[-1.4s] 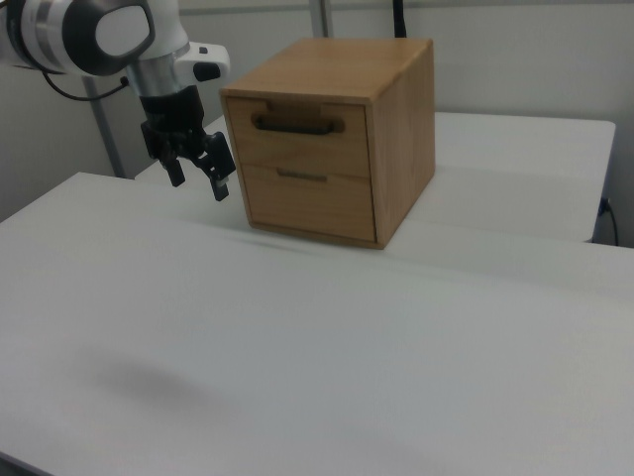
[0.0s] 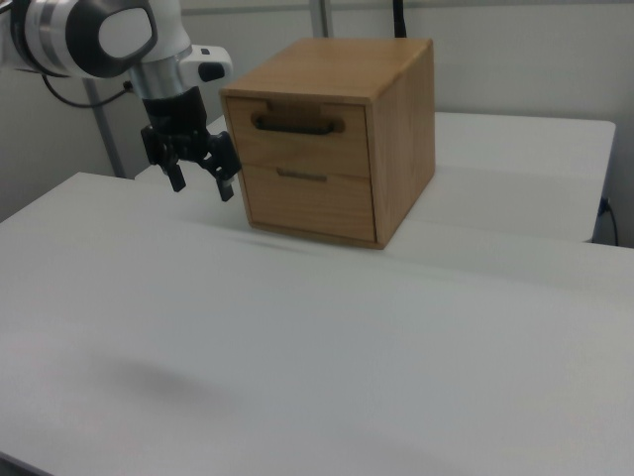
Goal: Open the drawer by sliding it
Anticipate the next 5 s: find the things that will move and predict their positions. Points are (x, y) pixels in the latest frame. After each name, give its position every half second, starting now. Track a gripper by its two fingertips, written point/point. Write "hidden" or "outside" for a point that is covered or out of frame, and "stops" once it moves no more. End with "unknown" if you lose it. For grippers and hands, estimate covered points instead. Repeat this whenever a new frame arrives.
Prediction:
wooden drawer with black handle: (313, 123) (313, 123) (313, 123) (313, 123) (313, 123) (313, 123) (312, 124) (311, 126) (309, 128) (303, 134) (294, 143)
gripper: (227, 198)/(184, 189) (269, 170)/(217, 184) (290, 124)/(246, 154) (291, 104)/(264, 144) (290, 115)/(277, 142) (288, 122)/(276, 145) (289, 127)/(283, 140) (288, 127)/(283, 137) (282, 132)/(277, 142) (272, 140)/(266, 150) (259, 151)/(252, 160)

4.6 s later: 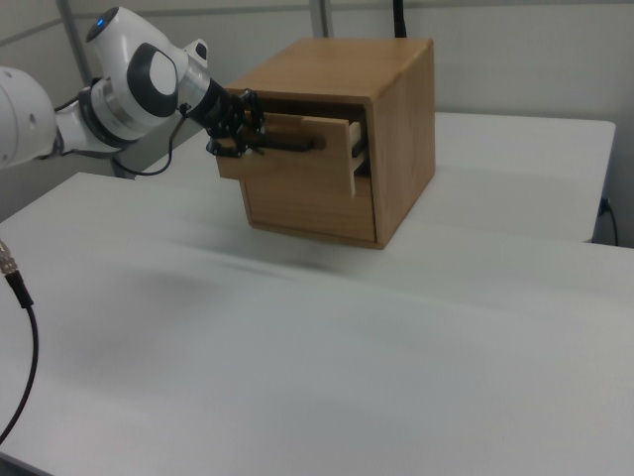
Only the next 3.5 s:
wooden drawer with black handle: (301, 136) (292, 144) (281, 154) (272, 162) (264, 170) (260, 175) stops
gripper: (269, 143)/(263, 152) (256, 153)/(249, 162) (242, 164)/(234, 172) (220, 180)/(212, 186) (210, 175)/(194, 185) (208, 137)/(162, 165) (184, 162)/(133, 169) (225, 180)/(183, 166)

